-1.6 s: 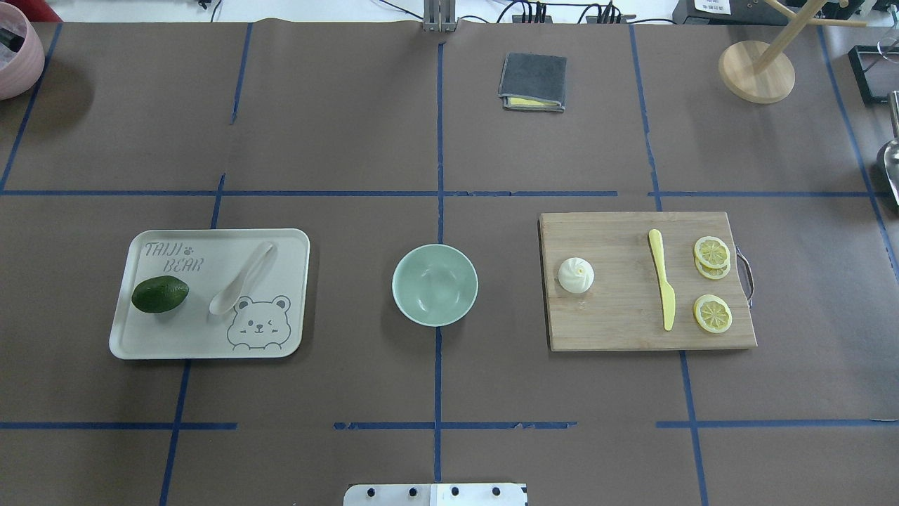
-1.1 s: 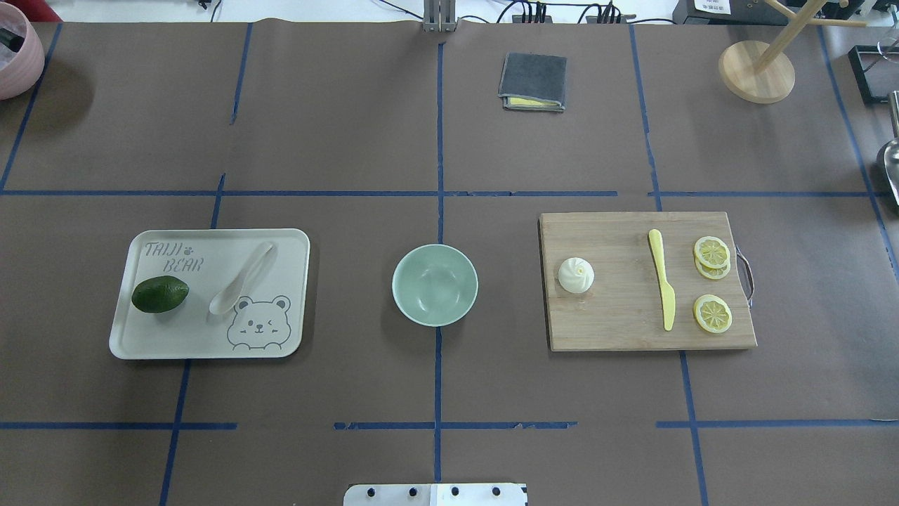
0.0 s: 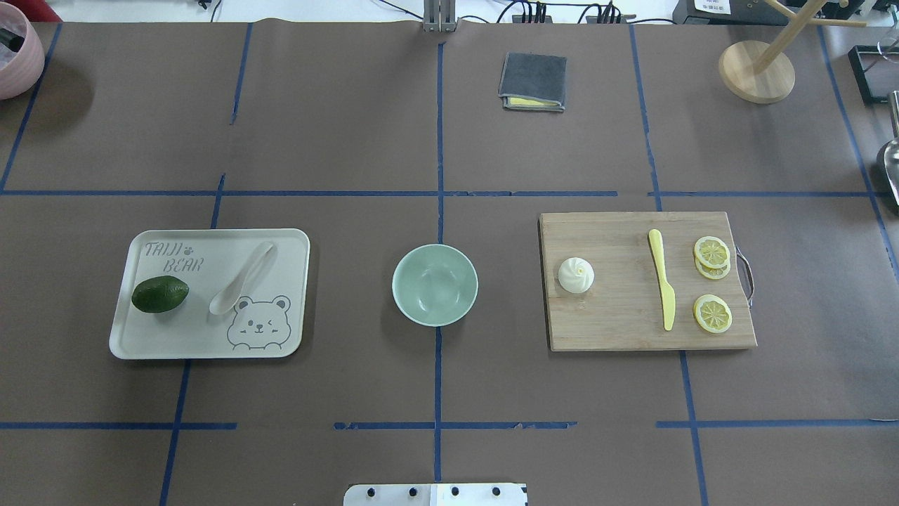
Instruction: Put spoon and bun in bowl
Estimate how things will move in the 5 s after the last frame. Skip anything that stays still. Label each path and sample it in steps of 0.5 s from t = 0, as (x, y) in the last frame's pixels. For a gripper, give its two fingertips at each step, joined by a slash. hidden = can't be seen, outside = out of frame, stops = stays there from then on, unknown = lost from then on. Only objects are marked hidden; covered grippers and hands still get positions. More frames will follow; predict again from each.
white ceramic spoon: (242, 280) (242, 280) (242, 280) (242, 280) (242, 280) (242, 280) (242, 280) (242, 280) (242, 280) (242, 280) (268, 253)
robot's left gripper: outside outside (26, 83)/(61, 122) (139, 146)/(177, 181) (195, 212)/(236, 241) (233, 254)/(272, 281) (235, 257)/(274, 283) (239, 260)/(271, 281) (243, 262)/(269, 279) (254, 267)/(261, 271) (276, 237)/(284, 240)

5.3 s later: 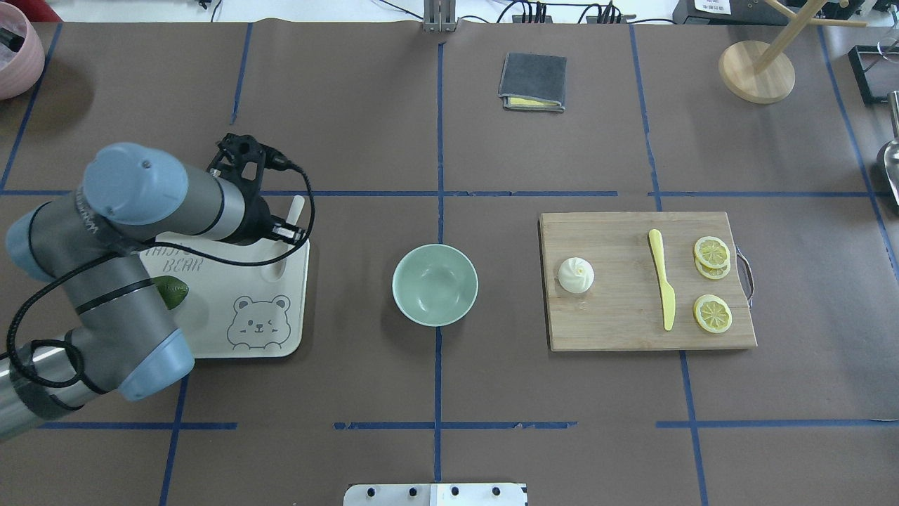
white ceramic spoon: (285, 236) (350, 253) (414, 270) (427, 272) stops
robot's left gripper: (329, 216)/(338, 217) (411, 242)/(420, 240) (411, 260)/(427, 257) (374, 246)/(426, 247) (262, 164)/(313, 188) (27, 88)/(76, 123) outside outside stops
robot's right gripper: outside outside outside outside outside (831, 144)/(879, 127) (714, 150)/(764, 136) (600, 217)/(655, 206) (555, 262)/(608, 251) (550, 272)/(599, 262) (554, 277)/(597, 268)

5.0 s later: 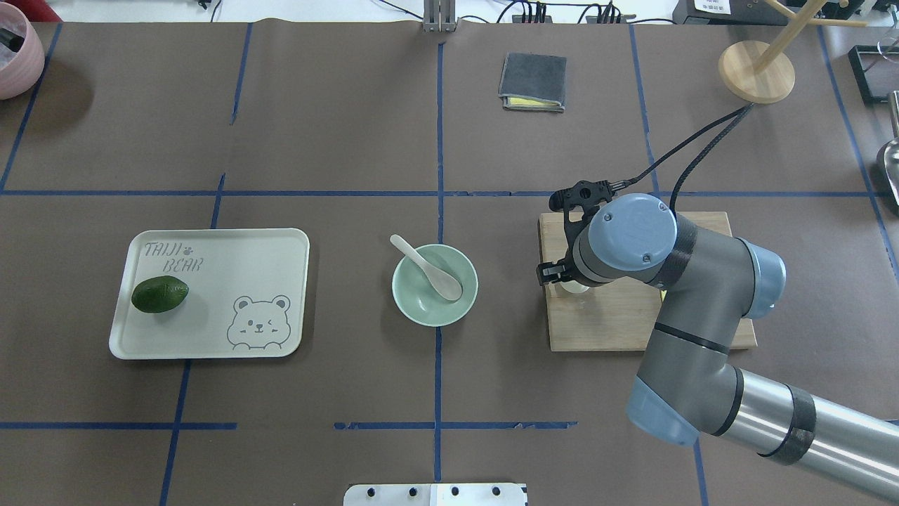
white steamed bun: (576, 275) (571, 273) hidden hidden hidden hidden hidden hidden (454, 285) stops
robot's right gripper: (556, 277)/(595, 268) (565, 272)/(575, 270) (508, 248)/(517, 247) (443, 272)/(449, 271) (437, 287)/(454, 286) (421, 288)/(471, 283) (413, 274)/(469, 269) (509, 179)/(568, 168) (762, 87)/(815, 65) outside outside

